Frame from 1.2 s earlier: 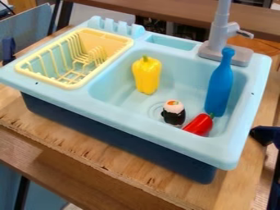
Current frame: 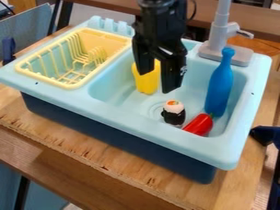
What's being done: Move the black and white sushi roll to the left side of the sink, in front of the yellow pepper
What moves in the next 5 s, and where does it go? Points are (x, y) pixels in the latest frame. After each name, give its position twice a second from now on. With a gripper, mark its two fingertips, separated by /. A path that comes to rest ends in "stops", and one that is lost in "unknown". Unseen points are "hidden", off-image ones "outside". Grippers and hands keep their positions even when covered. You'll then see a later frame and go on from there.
black and white sushi roll: (174, 113) (174, 113) (174, 113) (174, 113) (174, 113) (169, 106) (161, 95) (152, 86) (141, 86) (139, 101) (132, 103)
black robot gripper: (146, 72)/(171, 91) (155, 86)/(181, 100) (157, 92)/(182, 106) (158, 96)/(180, 112) (159, 101)/(179, 117) (156, 97)/(173, 112) (150, 87)/(164, 100) (143, 79)/(154, 91) (133, 79)/(143, 91) (132, 94)/(141, 107) (121, 93)/(136, 106)

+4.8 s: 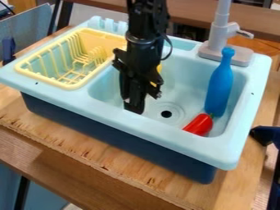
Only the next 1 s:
black robot gripper: (126, 98)/(136, 110) (114, 86)/(137, 101) (104, 53)/(132, 66)

